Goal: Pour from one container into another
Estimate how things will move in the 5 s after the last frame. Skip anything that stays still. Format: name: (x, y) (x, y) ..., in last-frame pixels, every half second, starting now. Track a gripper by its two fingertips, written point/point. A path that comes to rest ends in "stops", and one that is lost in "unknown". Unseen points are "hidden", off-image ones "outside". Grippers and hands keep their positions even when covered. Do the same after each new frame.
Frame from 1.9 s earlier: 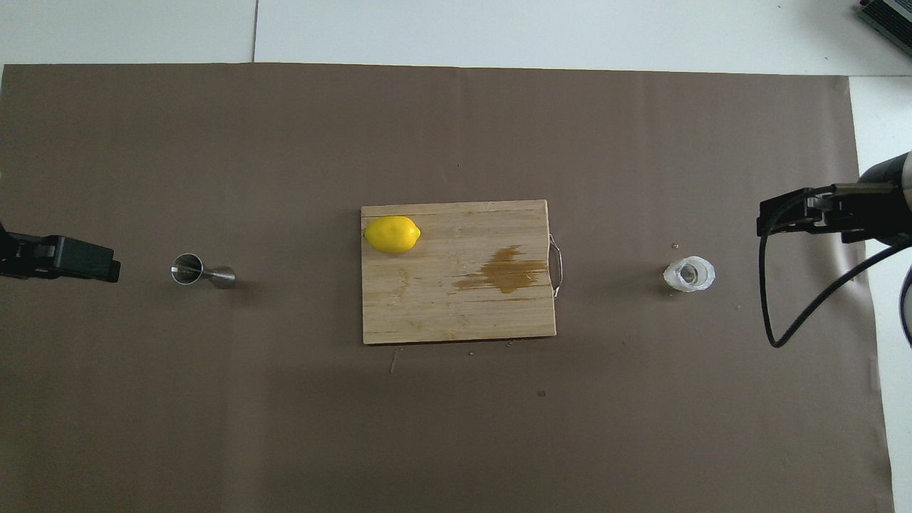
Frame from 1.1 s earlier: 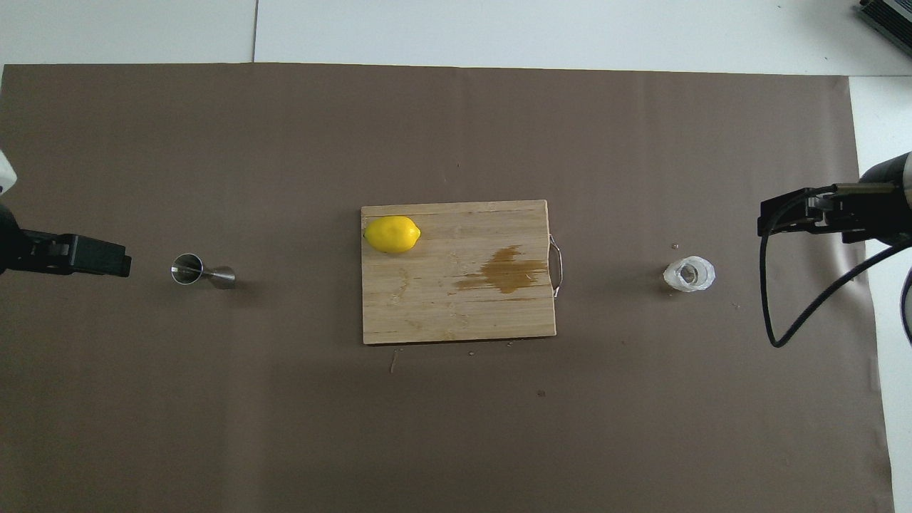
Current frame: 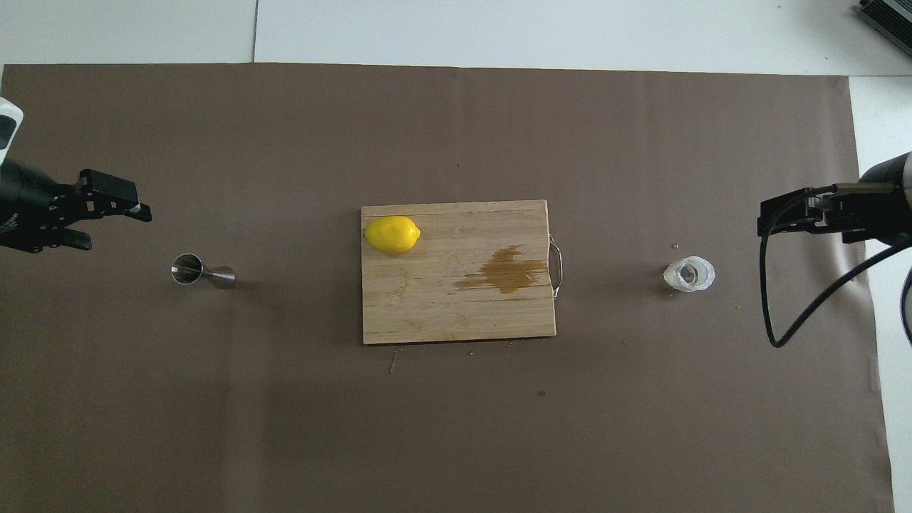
robot's left gripper: (142, 213)/(84, 239) (149, 245)/(104, 286) (150, 245)/(138, 307) (159, 242)/(168, 302) (163, 252)/(182, 304) (168, 252)/(190, 302) (168, 251)/(192, 298) (173, 251)/(196, 297) (171, 247)/(195, 294) (174, 246)/(198, 292) (185, 252)/(201, 284)

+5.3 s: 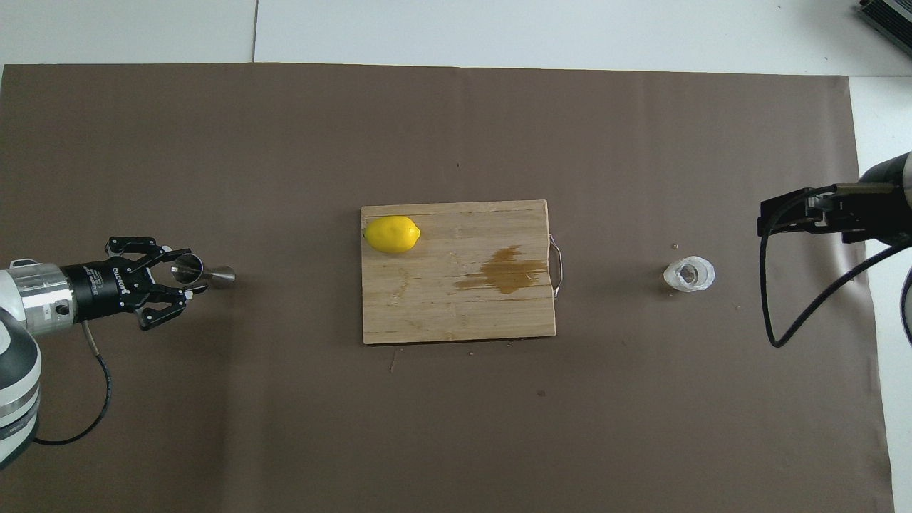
steel jigger: (201, 272) (201, 272) (201, 271) (224, 241) (292, 209) (388, 204) (467, 236) (502, 267) stops
robot's left gripper: (184, 253)/(200, 284) (183, 253)/(198, 283) (185, 255)/(198, 280) (199, 220)/(211, 248) (275, 184)/(289, 212) (381, 181)/(400, 208) (477, 225)/(495, 252) (499, 249)/(514, 275) (500, 259)/(515, 285) (482, 238)/(510, 288) (417, 200)/(423, 262)
robot's right gripper: (844, 232)/(764, 226) (844, 232)/(764, 226) (844, 232)/(764, 226) (844, 232)/(764, 226) (844, 232)/(764, 226) (844, 232)/(764, 226) (844, 232)/(764, 226) (851, 232)/(771, 225) (857, 229)/(777, 224) (848, 220)/(769, 221) (824, 216)/(755, 239)

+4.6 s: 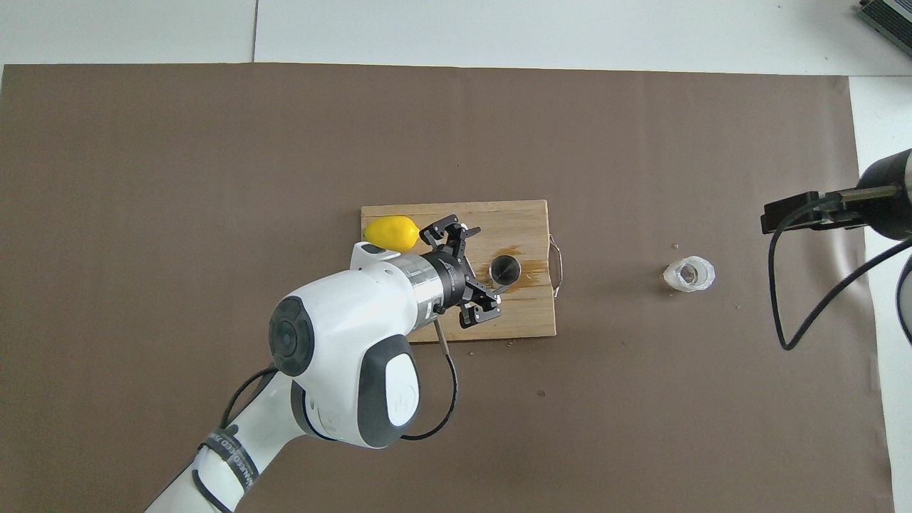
small clear glass: (690, 274) (690, 274) (690, 274) (690, 274) (690, 274) (690, 274) (690, 274) (689, 273) (682, 269) (652, 257) (609, 242)
robot's left gripper: (475, 231)/(501, 284) (406, 200)/(404, 263) (314, 190)/(284, 243) (221, 185)/(174, 221) (149, 188)/(89, 204) (99, 201)/(23, 206) (90, 232)/(3, 227) (91, 239)/(2, 233) (99, 246)/(14, 243) (102, 246)/(19, 246) (111, 259)/(29, 259)
robot's right gripper: (845, 218)/(768, 223) (818, 214)/(753, 244) (798, 224)/(763, 277) (774, 244)/(761, 299) (734, 253)/(728, 306) (708, 250)/(705, 300) (697, 252)/(693, 301) (686, 251)/(683, 299) (680, 261)/(678, 287) (646, 242)/(642, 269) (611, 230)/(606, 258)

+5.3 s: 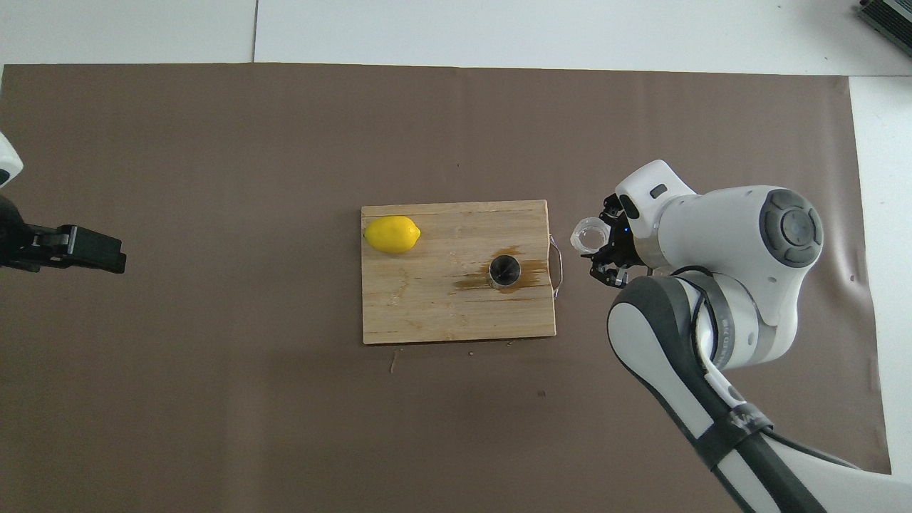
small clear glass: (591, 235) (570, 228) hidden hidden (548, 235) (546, 240) (546, 250) (543, 255) stops
robot's right gripper: (592, 224)/(586, 253) (572, 216)/(567, 246) (557, 213)/(554, 244) (541, 225)/(544, 256) (537, 221)/(543, 252) (538, 224)/(546, 254) (537, 235)/(548, 265) stops

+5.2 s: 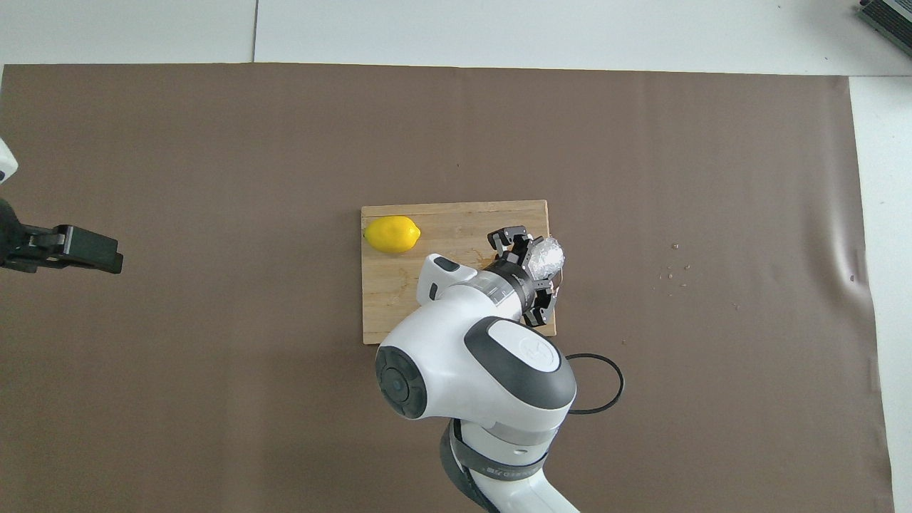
small clear glass: (543, 258) (547, 247) (565, 247) hidden (593, 256) (624, 264) (667, 274) (700, 280) (713, 284) (702, 286) (703, 286)
robot's right gripper: (537, 239)/(549, 268) (539, 229)/(548, 259) (551, 234)/(555, 264) (583, 238)/(582, 268) (601, 242)/(600, 270) (630, 254)/(631, 281) (664, 265)/(668, 292) (699, 269)/(704, 295) (710, 270)/(716, 297) (695, 258)/(706, 306) (682, 247)/(685, 301)

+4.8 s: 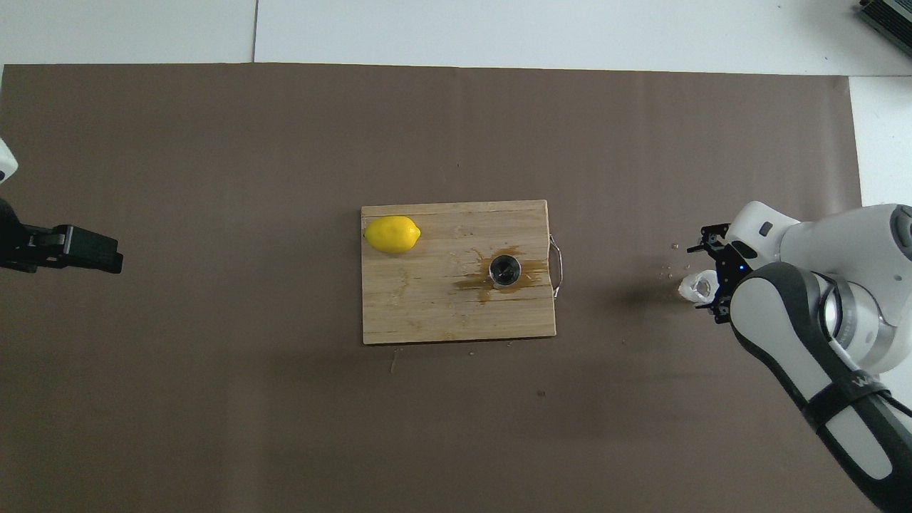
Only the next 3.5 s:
robot's right gripper: (692, 251)/(700, 303) (698, 227)/(693, 287) (728, 176)/(708, 243) (772, 148)/(727, 211) (834, 164)/(765, 205) (861, 190)/(777, 198) (856, 224)/(774, 219) (846, 238)/(764, 231)

